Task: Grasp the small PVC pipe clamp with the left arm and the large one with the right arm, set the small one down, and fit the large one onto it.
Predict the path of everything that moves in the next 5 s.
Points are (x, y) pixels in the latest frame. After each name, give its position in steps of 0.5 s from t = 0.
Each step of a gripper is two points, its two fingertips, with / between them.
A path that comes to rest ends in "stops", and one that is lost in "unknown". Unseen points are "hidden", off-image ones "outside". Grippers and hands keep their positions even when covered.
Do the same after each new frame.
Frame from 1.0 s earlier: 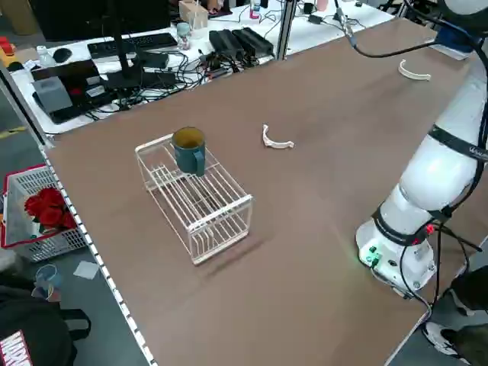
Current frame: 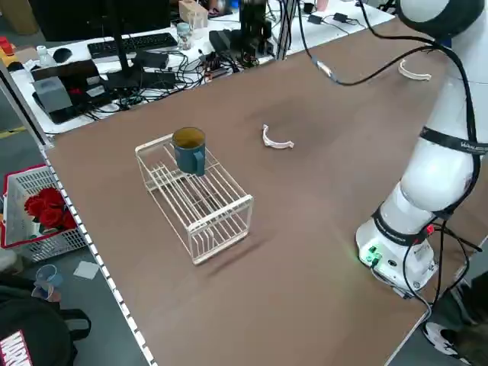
small white pipe clamp: (275, 140) (275, 140) (275, 139) (275, 134) (275, 129) (293, 122) (325, 114) (356, 106) (367, 103) stops
left gripper: (246, 64)/(262, 57) (256, 103)/(271, 96) (264, 133)/(277, 126) (263, 131)/(273, 126) (263, 129)/(269, 125) (282, 123)/(287, 119) (315, 115)/(319, 111) (348, 108)/(352, 103) (357, 100)/(363, 94) (352, 91)/(361, 84) (314, 67)/(326, 60)

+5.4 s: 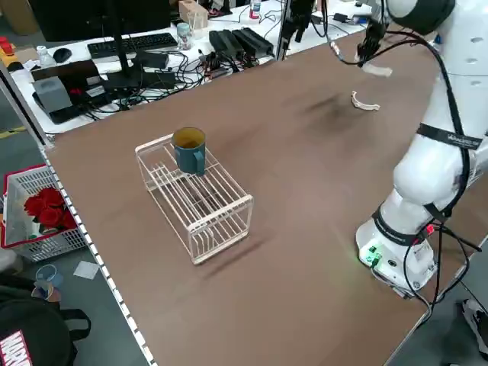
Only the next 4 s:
large white pipe clamp: (373, 66) (367, 85) (362, 100) (362, 103) stops
right gripper: (360, 66)/(364, 62) (355, 85)/(359, 81) (351, 100)/(355, 96) (351, 101)/(357, 98) (351, 103)/(359, 99) outside outside outside outside

